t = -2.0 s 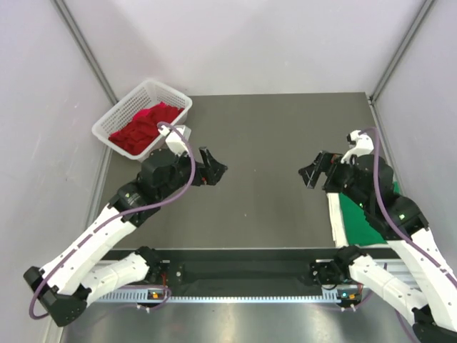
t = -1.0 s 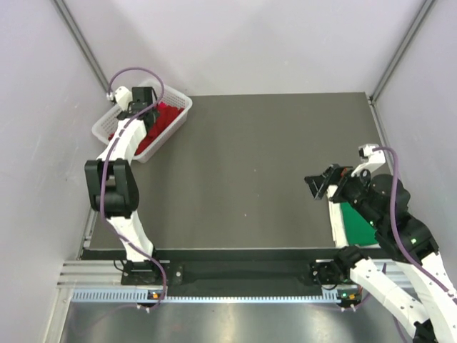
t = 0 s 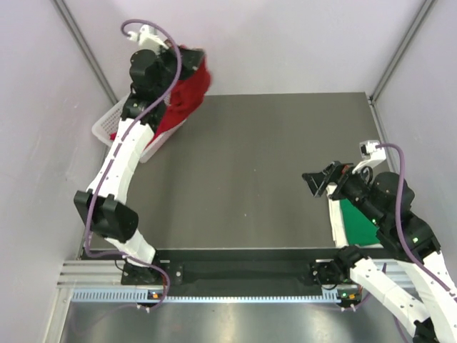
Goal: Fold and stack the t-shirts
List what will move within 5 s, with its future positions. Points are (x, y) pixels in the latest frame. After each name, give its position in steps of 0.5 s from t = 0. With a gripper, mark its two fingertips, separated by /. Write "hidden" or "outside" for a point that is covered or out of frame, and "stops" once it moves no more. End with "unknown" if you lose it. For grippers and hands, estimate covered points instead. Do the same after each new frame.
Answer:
dark red t-shirt: (175, 99) (277, 159) (276, 212) (272, 209) (261, 204) (249, 198) (244, 196) (239, 193) (234, 191) stops
robot's left gripper: (202, 52)/(202, 52) (220, 164)/(227, 162) (213, 201)/(229, 197) (232, 197)/(233, 197) (219, 171)/(232, 169) (281, 202)/(292, 207) (276, 214)/(280, 216) (202, 176)/(202, 176) (180, 194)/(192, 189) (242, 187)/(252, 191) (256, 217)/(261, 220)
robot's right gripper: (304, 172)/(328, 170) (304, 176)/(327, 178) (296, 197)/(316, 202) (311, 198)/(323, 203) (308, 195)/(320, 201) (312, 193)/(324, 199) (310, 196)/(322, 202) (302, 197)/(313, 203) (289, 202)/(300, 207) (288, 195)/(298, 199) (289, 198)/(298, 202)

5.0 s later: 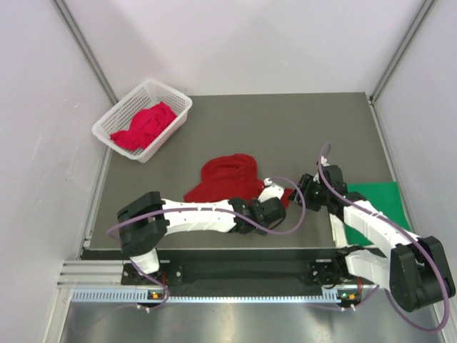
dark red t-shirt: (234, 191) (234, 191) (234, 191) (234, 191) (234, 191) (234, 193) (241, 179) (249, 159) (252, 154) (250, 165) (248, 177)
robot's left gripper: (258, 222)/(263, 225) (257, 204)/(266, 208) (255, 203)/(263, 209) (255, 204)/(263, 210) (255, 201)/(255, 201) (222, 171)/(222, 171) (203, 165)/(203, 165) (199, 146)/(199, 146) (160, 108)/(160, 108) (186, 192)/(186, 192) (176, 198)/(176, 198)
robot's right gripper: (289, 198)/(298, 202) (289, 196)/(299, 200) (289, 197)/(299, 201) (289, 198)/(299, 202) (289, 198)/(299, 202) (278, 194)/(288, 196) (271, 196)/(280, 197) (282, 171)/(282, 171) (342, 110)/(342, 110) (307, 206)/(307, 206) (269, 152)/(283, 153)

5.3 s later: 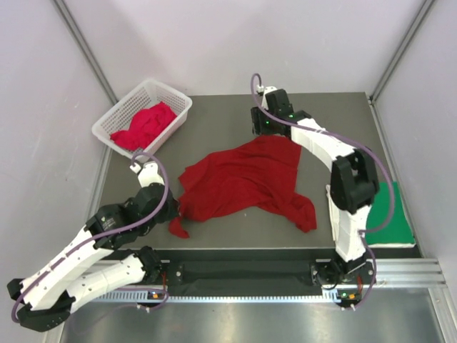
dark red t-shirt: (246, 183) (246, 183) (248, 181) (254, 173) (257, 187) (259, 188) (260, 189) (260, 189) (260, 189) (260, 188) (262, 172)
robot's left gripper: (178, 203)/(178, 203) (180, 203)/(180, 203) (185, 199)/(185, 199) (192, 150)/(192, 150) (183, 213)/(183, 213) (179, 207)/(179, 207) (180, 206)/(180, 206) (182, 207)/(182, 207) (184, 206)/(184, 206) (184, 206)/(184, 206) (184, 182)/(184, 182)
robot's right gripper: (255, 131)/(267, 129) (252, 137)/(264, 133) (262, 141)/(262, 141) (284, 98)/(284, 98) (311, 208)/(318, 209) (275, 145)/(283, 144) (256, 143)/(262, 141) (259, 146)/(267, 142) (263, 144)/(268, 142) (260, 145)/(264, 143) (271, 125)/(271, 125)

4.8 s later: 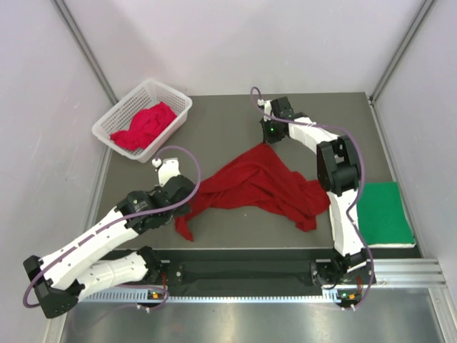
dark red t-shirt: (260, 188) (264, 151) (264, 172) (269, 217) (266, 222) (263, 227) stops
robot's left gripper: (183, 203)/(183, 203) (166, 129)/(166, 129) (121, 118)/(121, 118) (204, 131)/(204, 131) (213, 176)/(213, 176) (223, 131)/(232, 133) (208, 165)/(215, 168) (210, 173)/(217, 177) (211, 178)/(216, 182) (209, 175)/(214, 179) (210, 175)/(211, 175)
robot's right gripper: (265, 142)/(265, 142) (338, 60)/(338, 60) (428, 132)/(428, 132) (348, 111)/(348, 111) (317, 159)/(317, 159) (318, 157)/(318, 157) (329, 155)/(329, 155) stops

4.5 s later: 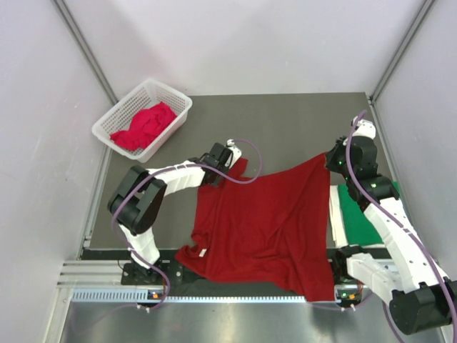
dark red t-shirt: (262, 228) (262, 228) (262, 227) (265, 221) (277, 201) (264, 211) (257, 215) (257, 215) (257, 215) (257, 215) (257, 208)
robot's left gripper: (209, 175)/(214, 179) (210, 175)/(210, 175) (207, 170)/(207, 170) (196, 129)/(196, 129) (187, 101)/(193, 102) (223, 166)/(232, 169) (260, 151)/(268, 155) (265, 153)/(272, 156) (268, 154)/(273, 156) (271, 156)/(272, 156) (260, 149)/(260, 149)
robot's right gripper: (329, 153)/(329, 153) (329, 153)/(329, 153) (329, 153)/(329, 153) (329, 133)/(329, 133) (359, 104)/(359, 104) (337, 181)/(337, 181) (329, 183)/(329, 183) (327, 179)/(327, 179) (326, 179)/(326, 179) (326, 179)/(326, 179) (324, 174)/(324, 174)

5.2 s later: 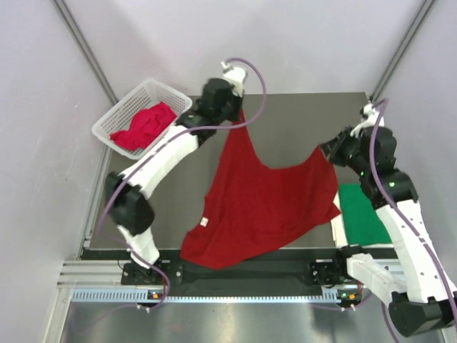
dark red t-shirt: (257, 202) (250, 173) (228, 191) (255, 204) (261, 123) (232, 123) (227, 195) (238, 201) (251, 181) (249, 177) (249, 177)
robot's left gripper: (240, 107)/(240, 107) (148, 50)/(148, 50) (67, 92)/(67, 92) (154, 57)/(154, 57) (165, 11)/(165, 11) (67, 32)/(67, 32) (2, 50)/(2, 50) (201, 59)/(201, 59) (202, 95)/(202, 95) (198, 84)/(198, 84) (188, 83)/(188, 83)
robot's right gripper: (323, 144)/(323, 144) (379, 91)/(379, 91) outside (375, 100)/(375, 100) (350, 51)/(350, 51) (412, 86)/(412, 86) outside (330, 97)/(330, 97) (307, 104)/(307, 104) (305, 82)/(305, 82) (308, 88)/(308, 88)

